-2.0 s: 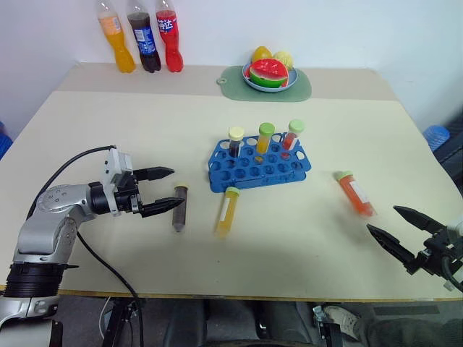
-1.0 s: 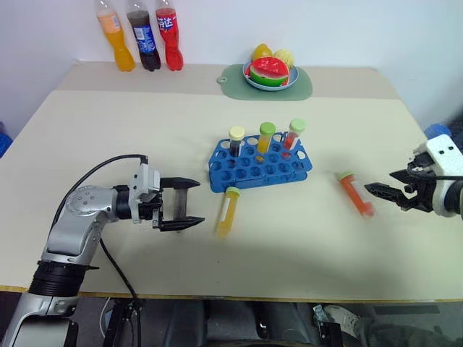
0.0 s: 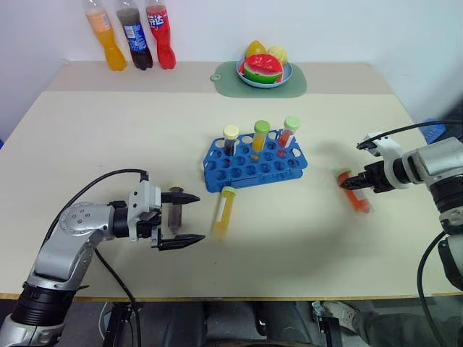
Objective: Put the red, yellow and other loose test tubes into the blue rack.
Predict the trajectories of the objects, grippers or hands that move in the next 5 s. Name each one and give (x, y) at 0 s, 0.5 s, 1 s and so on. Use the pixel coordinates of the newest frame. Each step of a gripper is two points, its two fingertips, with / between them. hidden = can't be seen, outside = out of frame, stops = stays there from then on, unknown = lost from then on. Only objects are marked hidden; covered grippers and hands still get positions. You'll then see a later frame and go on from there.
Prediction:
red test tube with green cap: (354, 191) (336, 175) (315, 151) (300, 144) (292, 146) (292, 151) (293, 156) stops
left gripper: (200, 199)/(205, 236) (200, 192)/(207, 228) (203, 184)/(209, 218) (205, 179)/(213, 213) (205, 179)/(213, 214) (195, 177)/(206, 207) (183, 173)/(195, 200) (195, 186)/(203, 200) (207, 193)/(215, 198) (212, 195)/(236, 200) (217, 198)/(233, 202)
right gripper: (340, 186)/(351, 179) (323, 171)/(335, 162) (304, 147)/(320, 138) (292, 137)/(308, 132) (283, 142)/(300, 137) (279, 160)/(299, 149) (273, 184)/(298, 164) (286, 217)/(303, 188) (293, 241)/(305, 205) (292, 251)/(306, 215) (294, 252)/(310, 217)

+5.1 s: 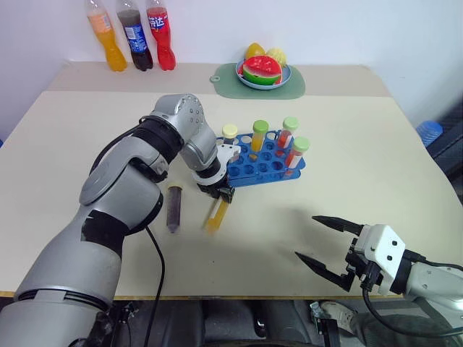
yellow test tube with green cap: (218, 210) (235, 182) (262, 135) (270, 143) (269, 150) (271, 152) (271, 153) (268, 164) stops
dark test tube with cream cap: (174, 207) (175, 207) (177, 206) (178, 207) hidden hidden hidden (164, 208) stops
left gripper: (218, 199)/(231, 202) (236, 170)/(245, 176) (266, 119)/(272, 131) (274, 129)/(278, 140) (273, 138)/(277, 149) (276, 140)/(280, 151) (276, 141)/(280, 153) (270, 137)/(277, 156) (240, 90)/(260, 111) (180, 148)/(193, 151) (150, 188)/(174, 188)
right gripper: (294, 252)/(311, 217) (294, 241)/(313, 209) (292, 225)/(316, 198) (299, 225)/(324, 200) (305, 228)/(331, 205) (305, 226)/(332, 202) (304, 225)/(331, 201) (303, 224)/(329, 200) (296, 226)/(320, 201) (283, 224)/(302, 198) (276, 228)/(292, 200)

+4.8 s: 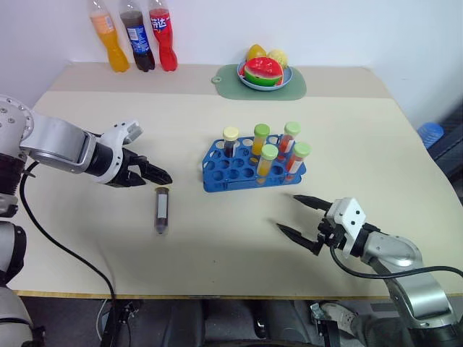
dark test tube with cream cap: (161, 209) (161, 209) (169, 206) (170, 202) (201, 174) (234, 148) (243, 150) (239, 154) (240, 165) (239, 170) (237, 171)
left gripper: (148, 182)/(172, 181) (153, 197)/(177, 197) (167, 187)/(187, 190) (169, 181)/(181, 184) (205, 149)/(214, 155) (236, 122)/(246, 134) (245, 126)/(255, 139) (239, 130)/(250, 145) (242, 145)/(252, 159) (240, 136)/(256, 160) (206, 132)/(228, 156)
right gripper: (276, 223)/(292, 196) (277, 236)/(291, 205) (277, 234)/(291, 200) (277, 230)/(291, 196) (280, 226)/(295, 193) (290, 222)/(311, 194) (299, 225)/(324, 200) (300, 222)/(327, 197) (300, 223)/(326, 198) (301, 214)/(329, 190) (307, 191)/(338, 172)

